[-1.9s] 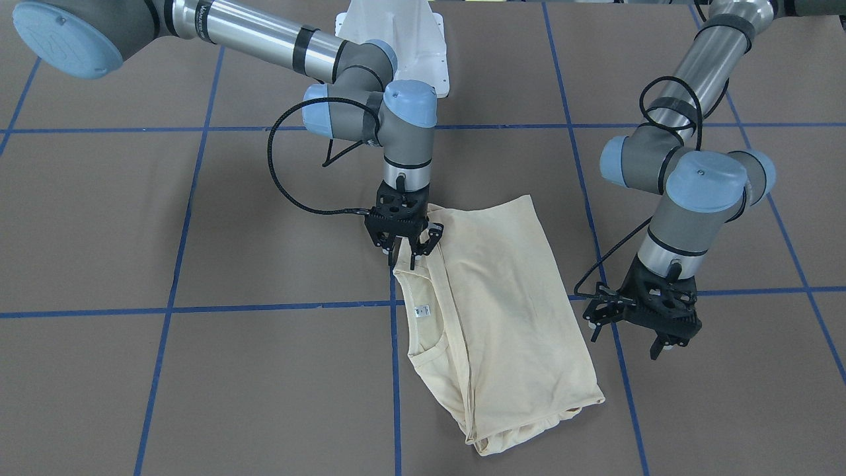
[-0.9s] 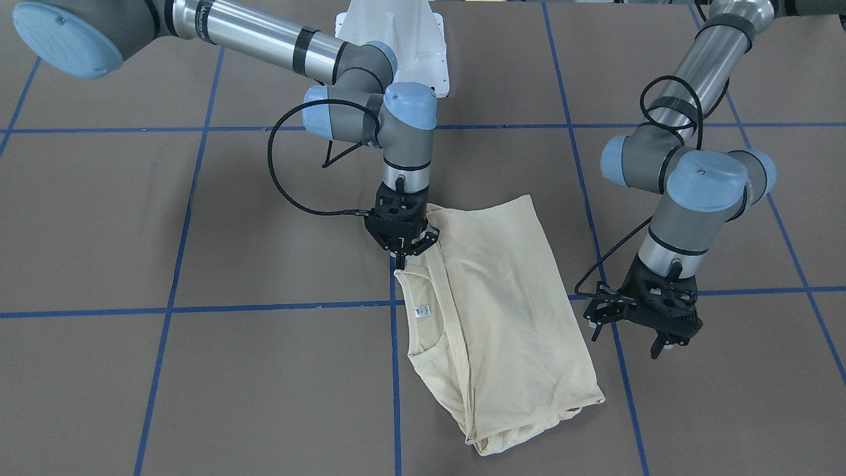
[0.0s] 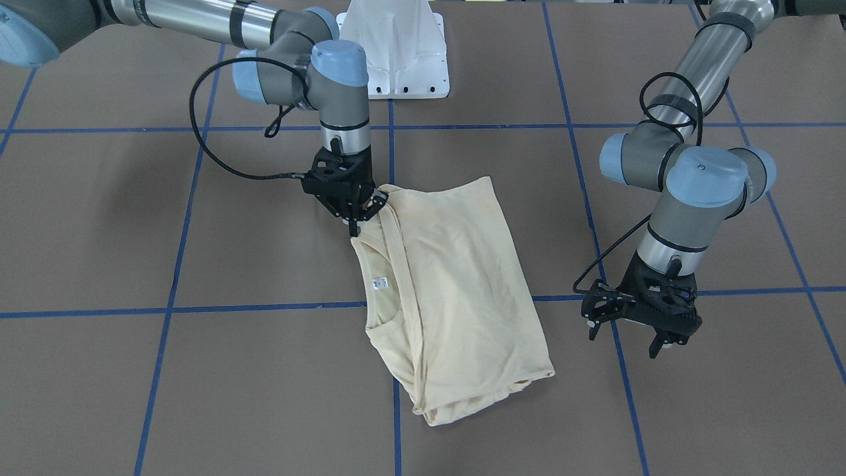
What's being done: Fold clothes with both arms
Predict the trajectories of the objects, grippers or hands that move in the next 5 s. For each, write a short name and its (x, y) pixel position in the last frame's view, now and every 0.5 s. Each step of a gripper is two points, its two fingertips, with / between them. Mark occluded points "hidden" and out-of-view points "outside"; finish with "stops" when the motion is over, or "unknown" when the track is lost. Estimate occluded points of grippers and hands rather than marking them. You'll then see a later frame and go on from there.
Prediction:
cream T-shirt: (452, 299) (431, 284) (409, 268) stops
robot's right gripper: (356, 235)/(356, 235) (328, 190)/(328, 190) (350, 206)/(322, 204) (386, 276)/(338, 267) (379, 297)/(331, 286) (372, 300)/(326, 289) (356, 297)/(310, 284) (315, 295)/(267, 282) (351, 268)/(301, 258) (373, 247)/(328, 236) (365, 250)/(321, 239)

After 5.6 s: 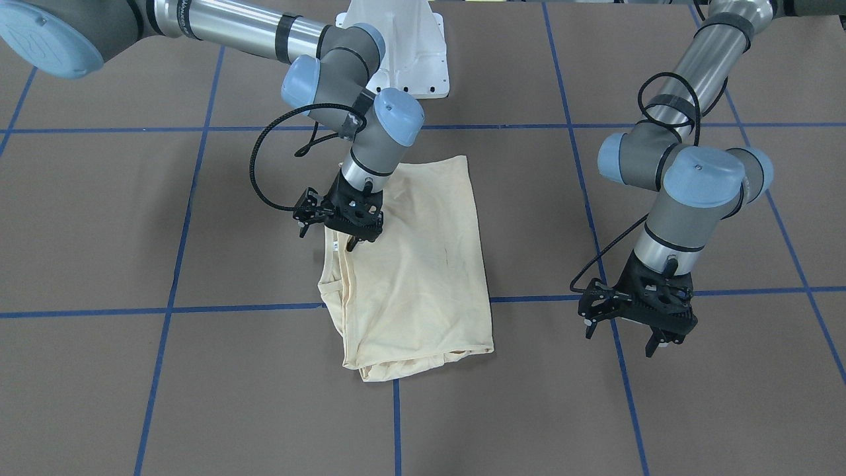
robot's left gripper: (644, 353)/(590, 336) (644, 353)/(589, 336) (630, 326)/(575, 309) (563, 221)/(519, 205) (502, 167)/(462, 160) (472, 161)/(443, 157) (465, 168)/(447, 166) (472, 168)/(453, 167) (470, 167)/(452, 165) stops
robot's right gripper: (347, 248)/(304, 236) (308, 238)/(263, 226) (322, 216)/(273, 209) (320, 200)/(273, 199) (317, 198)/(271, 197) stops

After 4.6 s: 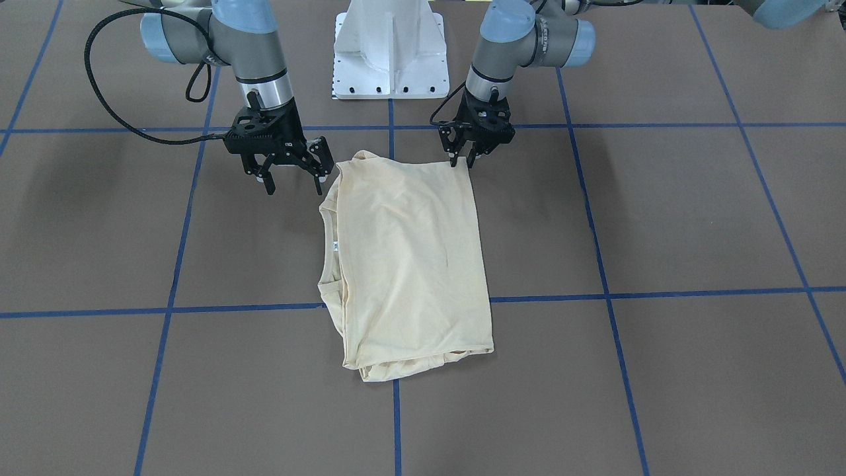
cream T-shirt: (406, 266) (406, 266) (406, 266) (406, 266) (406, 266) (406, 266) (405, 264) (396, 219) (387, 183) (387, 198) (387, 212)
robot's left gripper: (468, 167)/(452, 165) (461, 167)/(457, 166) (459, 166)/(458, 166) (458, 165)/(457, 165) (458, 165)/(458, 165) (458, 165)/(458, 165) (457, 163)/(456, 163) (450, 141)/(449, 141) (450, 77)/(450, 77) (456, 116)/(455, 115) (462, 173)/(462, 173)
robot's right gripper: (320, 194)/(275, 194) (321, 193)/(275, 193) (331, 188)/(289, 186) (351, 196)/(314, 192) (350, 200)/(317, 194) (341, 200)/(334, 198) (340, 198)/(339, 198) (340, 178)/(339, 178) (331, 97)/(330, 97) (328, 144)/(327, 144) (327, 193)/(326, 193)

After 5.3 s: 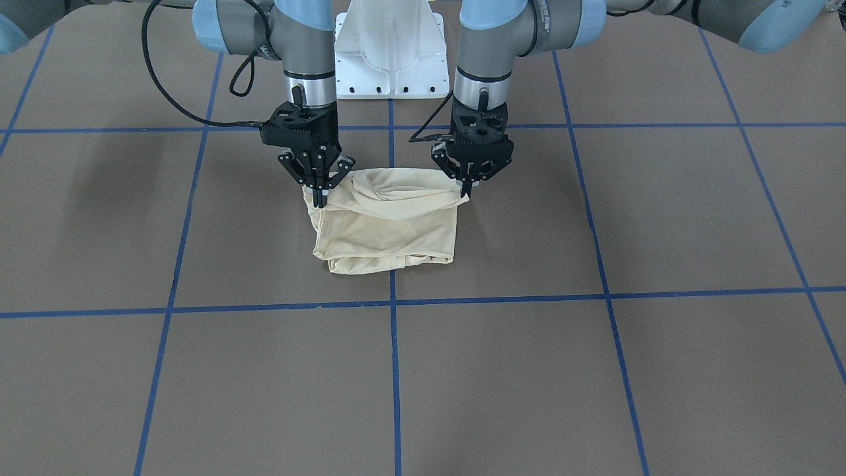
robot's left gripper: (465, 197)/(464, 197) (467, 229)/(466, 229) (498, 246)/(461, 238) (527, 248)/(476, 233) (529, 247)/(478, 233) (528, 247)/(477, 232) (528, 245)/(476, 230) (540, 236)/(488, 221) (626, 222)/(570, 204) (824, 210)/(755, 192) outside
robot's right gripper: (321, 208)/(320, 208) (320, 229)/(319, 228) (348, 234)/(319, 231) (392, 211)/(345, 207) (376, 236)/(330, 229) (317, 314)/(265, 313) (307, 330)/(253, 333) (243, 302)/(186, 308) (59, 248)/outside outside outside

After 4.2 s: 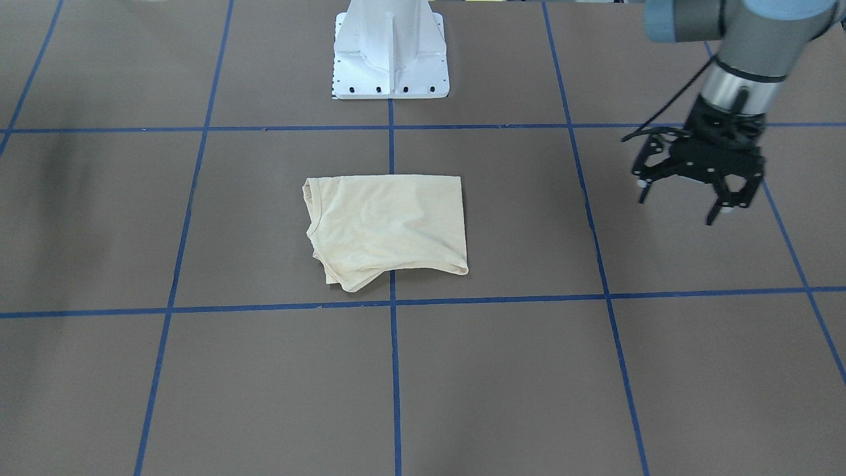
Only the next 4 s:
robot's left gripper: (697, 222)/(637, 203) outside/(813, 183) outside outside outside outside outside outside outside

